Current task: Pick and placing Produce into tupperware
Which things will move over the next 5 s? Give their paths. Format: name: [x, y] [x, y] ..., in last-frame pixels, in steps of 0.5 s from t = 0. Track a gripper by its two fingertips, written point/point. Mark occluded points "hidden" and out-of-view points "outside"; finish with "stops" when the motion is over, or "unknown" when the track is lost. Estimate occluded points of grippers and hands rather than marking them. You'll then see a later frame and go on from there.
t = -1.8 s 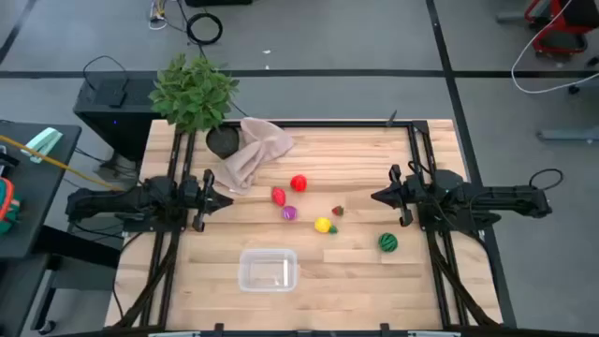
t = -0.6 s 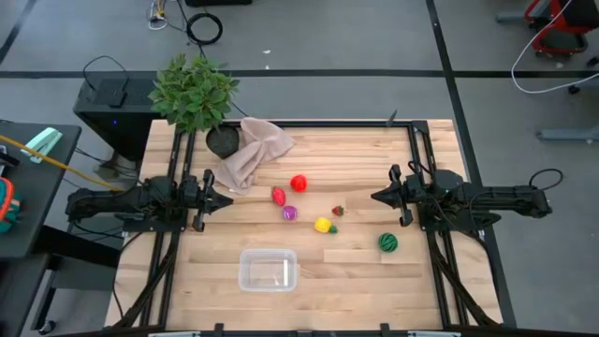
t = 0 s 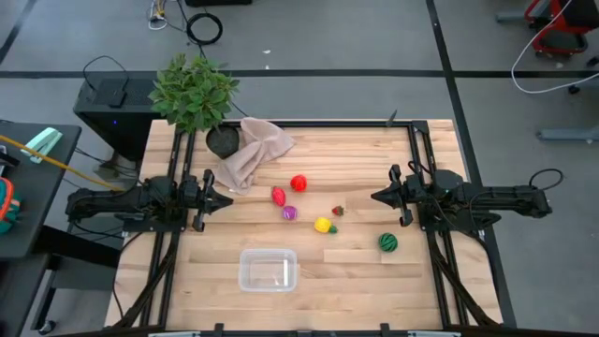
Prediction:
robot's left gripper: [233, 201]/[233, 202] [233, 200]/[233, 203] [233, 200]/[233, 203] [233, 201]/[233, 202] [233, 201]/[233, 202] [233, 201]/[233, 202] [233, 201]/[233, 202] [233, 200]/[233, 202] [231, 198]/[231, 200] [210, 179]/[210, 180] [205, 166]/[205, 166]
robot's right gripper: [370, 195]/[370, 195] [370, 195]/[370, 195] [370, 195]/[370, 195] [370, 195]/[370, 195] [370, 195]/[370, 195] [370, 195]/[370, 195] [370, 195]/[370, 195] [370, 195]/[370, 195] [370, 195]/[370, 195] [375, 189]/[375, 189] [402, 173]/[402, 172]

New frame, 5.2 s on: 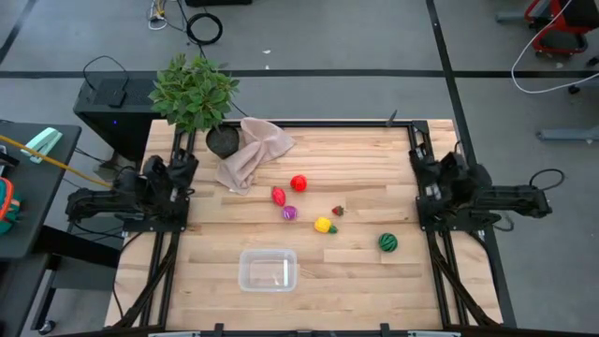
robot's left gripper: [197, 160]/[197, 161] [196, 143]/[196, 146] [230, 135]/[231, 148] [279, 161]/[280, 176] [294, 180]/[295, 193] [289, 186]/[291, 197] [295, 195]/[298, 206] [287, 196]/[290, 207] [283, 194]/[285, 206] stops
robot's right gripper: [410, 154]/[410, 154] [414, 122]/[413, 121] [392, 121]/[392, 116] [367, 147]/[370, 138] [357, 166]/[359, 156] [378, 178]/[380, 169] [394, 209]/[393, 198] [395, 237]/[393, 223] [396, 253]/[391, 229] [390, 253]/[385, 228] [389, 258]/[382, 234]

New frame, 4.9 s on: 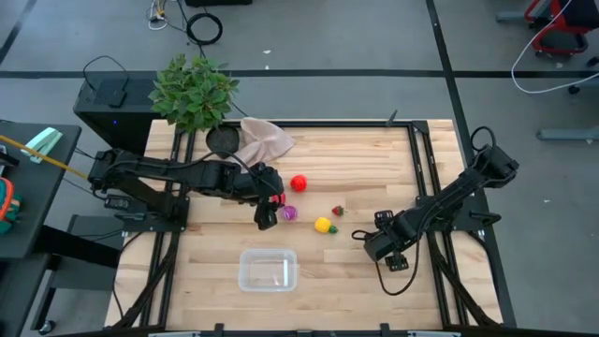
green toy watermelon: hidden hidden hidden hidden hidden hidden [305, 237] [297, 244] [289, 251] [280, 266] [276, 269]
robot's left gripper: [281, 193]/[284, 204] [281, 193]/[284, 204] [281, 193]/[284, 204] [281, 196]/[283, 207] [258, 198]/[260, 208] [239, 194]/[240, 203] [224, 198]/[224, 207] [221, 198]/[220, 208] [229, 220]/[227, 227] [229, 220]/[227, 227] [226, 225]/[224, 233]
robot's right gripper: [388, 258]/[381, 234] [390, 257]/[384, 235] [389, 255]/[384, 237] [376, 254]/[371, 235] [366, 244]/[362, 223] [331, 246]/[326, 225] [300, 250]/[298, 229] [285, 252]/[285, 231] [287, 265]/[287, 243] [281, 284]/[284, 263] [273, 281]/[279, 261]

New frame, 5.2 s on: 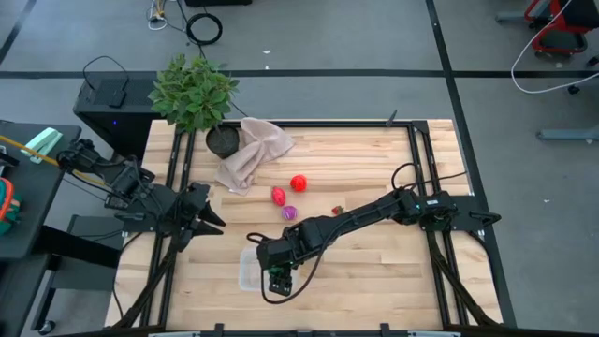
robot's left gripper: [226, 225]/[223, 233] [224, 225]/[221, 234] [224, 225]/[221, 234] [230, 222]/[228, 231] [256, 213]/[255, 224] [282, 194]/[284, 204] [289, 196]/[289, 208] [291, 198]/[290, 215] [289, 200]/[289, 220] [293, 201]/[293, 221] [293, 204]/[292, 224]
robot's right gripper: [274, 282]/[280, 261] [276, 282]/[283, 259] [294, 262]/[302, 240] [321, 250]/[331, 228] [360, 240]/[370, 222] [379, 228]/[388, 212] [377, 225]/[383, 207] [373, 225]/[380, 208] stops

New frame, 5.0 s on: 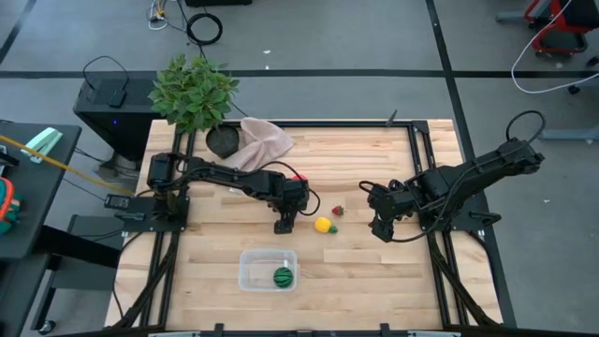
robot's left gripper: [293, 204]/[292, 224] [292, 207]/[291, 226] [293, 209]/[292, 224] [293, 210]/[293, 223] [295, 209]/[295, 222] [290, 209]/[291, 222] [287, 232]/[289, 247] [284, 242]/[287, 259] [285, 247]/[288, 265] [282, 252]/[285, 272] [283, 249]/[286, 269]

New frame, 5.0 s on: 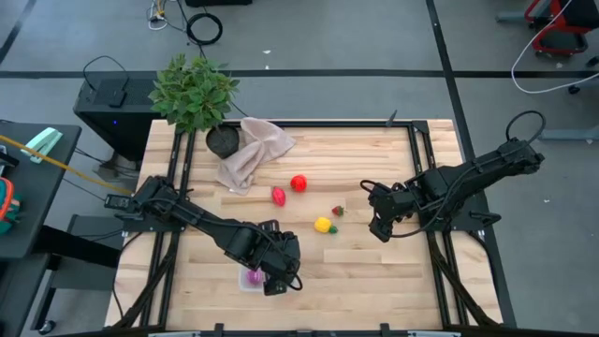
robot's left gripper: [283, 249]/[286, 269] [282, 247]/[284, 267] [281, 198]/[292, 212] [282, 174]/[298, 181] [267, 175]/[284, 180] [275, 184]/[292, 187] [275, 190]/[291, 191] [263, 183]/[276, 184] [264, 190]/[273, 191] [270, 186]/[278, 187] [269, 188]/[286, 189]

